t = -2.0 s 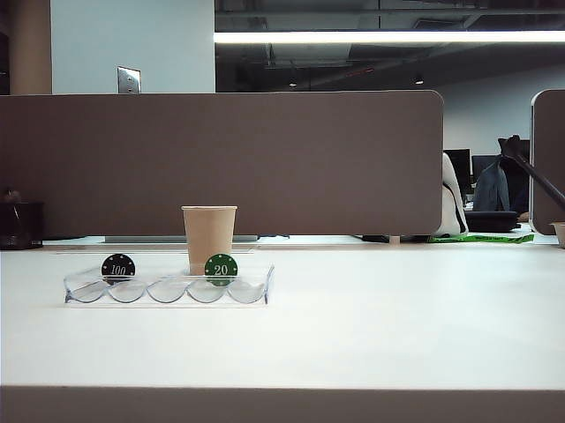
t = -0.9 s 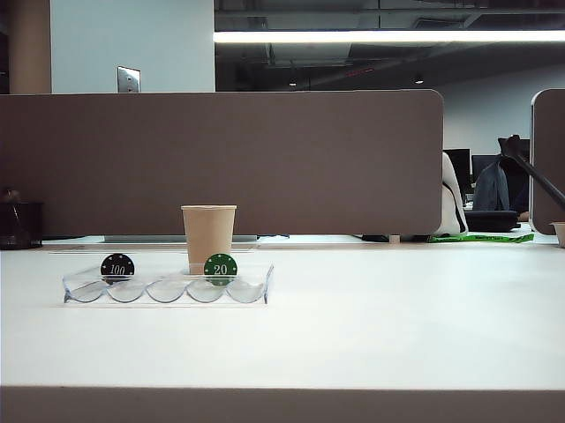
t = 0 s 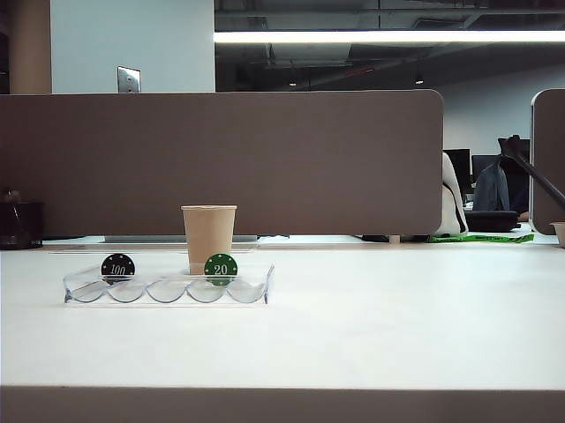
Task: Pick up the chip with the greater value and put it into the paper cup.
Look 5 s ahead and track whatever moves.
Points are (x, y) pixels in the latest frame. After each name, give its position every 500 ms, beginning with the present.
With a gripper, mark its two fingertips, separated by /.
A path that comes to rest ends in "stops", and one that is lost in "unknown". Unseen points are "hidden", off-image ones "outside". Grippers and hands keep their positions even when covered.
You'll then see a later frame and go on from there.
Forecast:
robot's left gripper: outside (23, 102)/(25, 102) (30, 88)/(32, 89) (58, 150)/(59, 151) (63, 189)/(64, 190) (94, 155)/(97, 158) (91, 172)/(95, 180) (76, 172)/(79, 176) (101, 159)/(102, 161) (105, 206)/(103, 210) (107, 228)/(104, 232)
robot's right gripper: outside (407, 76)/(407, 76) (307, 91)/(307, 91) (286, 111)/(286, 111) (273, 109)/(273, 109) (251, 118)/(251, 118) (241, 114)/(241, 114) (235, 113)/(235, 113) (235, 117)/(235, 117) (235, 122)/(235, 122) (226, 126)/(226, 126)

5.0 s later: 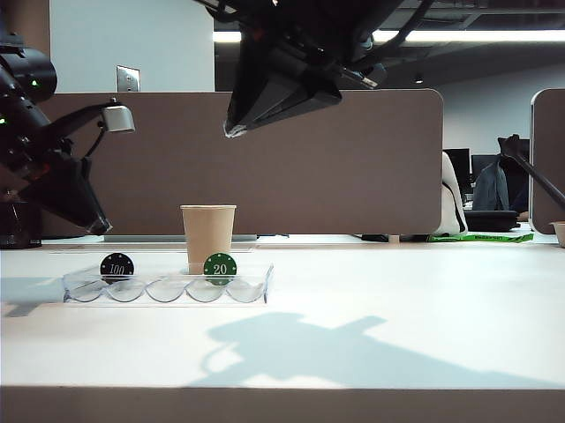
robot's left gripper: (107, 229)/(104, 233) (112, 228)/(109, 232) (117, 229)/(114, 234) (120, 238)/(117, 243) (120, 245)/(117, 250) (124, 242)/(121, 248) (131, 232)/(128, 237) (122, 230)/(118, 235) (121, 244)/(115, 252) (122, 259)/(116, 267) (125, 266)/(119, 275)
robot's right gripper: (226, 126)/(226, 126) (226, 126)/(226, 126) (226, 126)/(226, 126) (225, 138)/(225, 138) (225, 138)/(225, 138) (225, 138)/(225, 138) (224, 142)/(224, 142) (223, 152)/(223, 152) stops

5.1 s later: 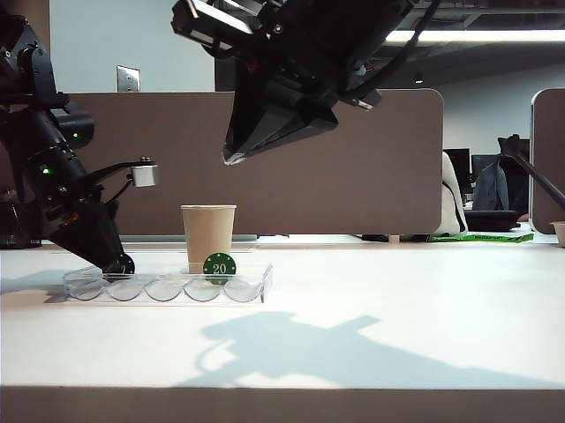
black 100 poker chip: (118, 269) (119, 269) (119, 269) (121, 269) (121, 269) (120, 269) (119, 269) (119, 269) (121, 263) (129, 233) (164, 187)
robot's left gripper: (125, 266)/(119, 275) (124, 268)/(118, 276) (126, 266)/(122, 272) (127, 254)/(123, 259) (125, 256)/(122, 260) (123, 258)/(120, 261) (122, 258)/(120, 261) (122, 259)/(122, 260) (122, 260)/(122, 260) (127, 232)/(127, 232) (161, 178)/(161, 179)

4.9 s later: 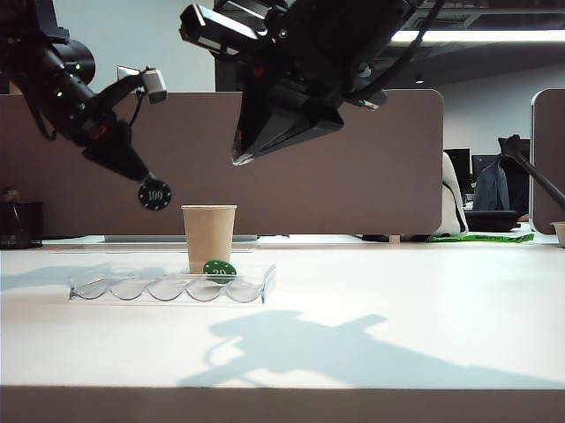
black 100 poker chip: (154, 195) (187, 169) (203, 167) hidden hidden hidden hidden hidden hidden hidden hidden
robot's left gripper: (153, 187)/(153, 187) (187, 162)/(187, 162) (202, 155)/(202, 156) (203, 163)/(205, 164) (202, 164)/(203, 164) (199, 149)/(200, 149) (189, 118)/(190, 118) (169, 101)/(170, 100) (164, 94)/(165, 93) (151, 78)/(152, 77) (132, 37)/(134, 37)
robot's right gripper: (232, 155)/(232, 155) (236, 140)/(236, 140) (235, 138)/(235, 138) (234, 135)/(234, 135) (234, 136)/(234, 136) (293, 109)/(293, 109) (428, 102)/(428, 102) (552, 68)/(552, 68) outside outside outside

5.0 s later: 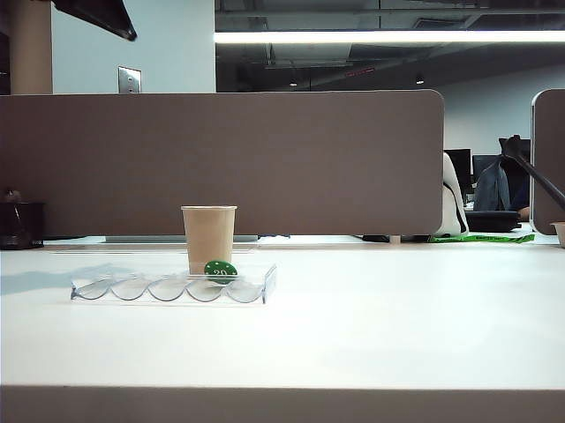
robot's left gripper: (132, 36)/(133, 36) outside outside outside outside outside outside outside outside outside outside

